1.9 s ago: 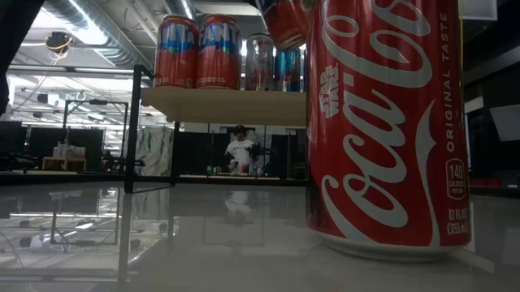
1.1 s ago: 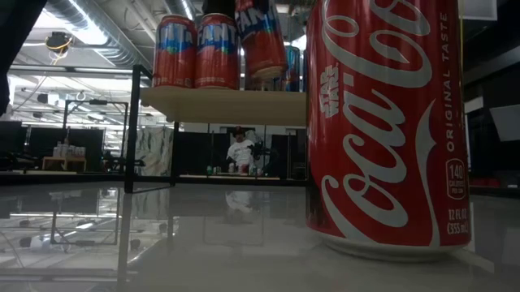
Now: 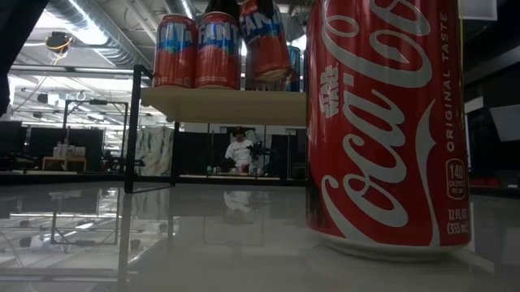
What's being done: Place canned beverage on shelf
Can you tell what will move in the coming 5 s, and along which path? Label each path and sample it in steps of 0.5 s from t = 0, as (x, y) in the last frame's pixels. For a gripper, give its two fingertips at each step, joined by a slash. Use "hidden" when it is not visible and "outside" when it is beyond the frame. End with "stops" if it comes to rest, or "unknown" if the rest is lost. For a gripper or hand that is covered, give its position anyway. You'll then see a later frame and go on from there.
red and blue Fanta can: (265, 40) (271, 39) (272, 51) (266, 53) (263, 54) stops
left gripper: (247, 32)/(271, 18) (250, 36)/(277, 17) (253, 46)/(279, 31) (249, 48)/(272, 35) (248, 49)/(269, 37) (248, 49)/(269, 37) (248, 49)/(269, 37) (247, 48)/(268, 37) (245, 46)/(268, 35) (234, 32)/(259, 28) outside

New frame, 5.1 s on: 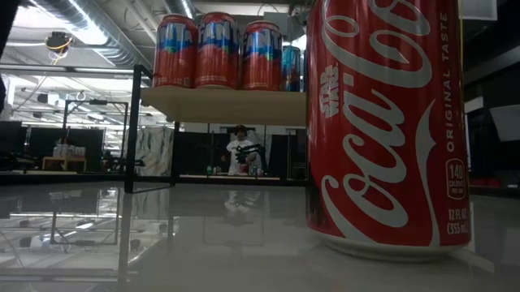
right gripper: outside outside outside outside outside outside outside outside (398, 13)/(445, 39) (385, 8)/(427, 34) (373, 5)/(413, 31)

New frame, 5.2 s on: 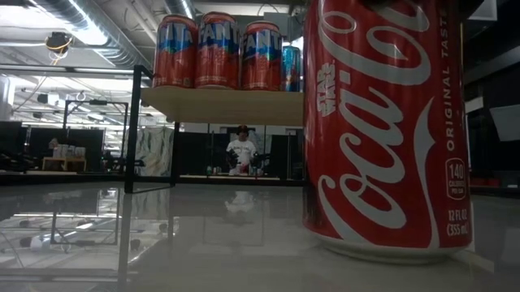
red Coca-Cola can with white lettering: (385, 115) (391, 114) (361, 108) (358, 82) (357, 55) (347, 27) (318, 6) (304, 30) (303, 41) (301, 45) (300, 48)
right gripper: (370, 5)/(410, 31) (377, 6)/(414, 32) (344, 28)/(373, 46) outside outside outside outside outside (301, 8)/(312, 21) (299, 15)/(310, 27) (297, 19)/(309, 31)

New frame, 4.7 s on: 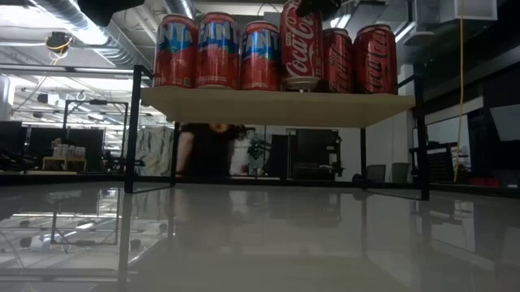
right gripper: (299, 15)/(310, 27) (295, 24)/(308, 34) (296, 25)/(309, 35) (297, 27)/(309, 37) (298, 28)/(310, 37) outside outside outside outside outside outside

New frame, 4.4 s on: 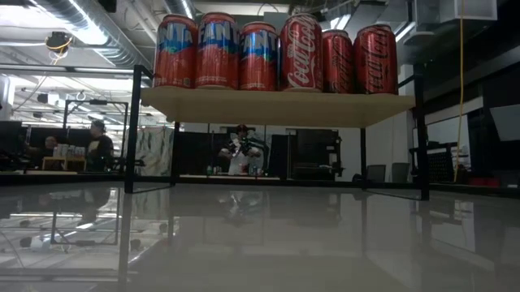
left gripper: outside outside outside (136, 52)/(137, 48) (134, 65)/(135, 61) (133, 75)/(133, 71) stops
right gripper: outside outside outside outside outside (422, 51)/(425, 56) (416, 56)/(419, 61) (412, 61)/(416, 67) (418, 68)/(422, 73) (422, 74)/(425, 79) (422, 74)/(425, 79)

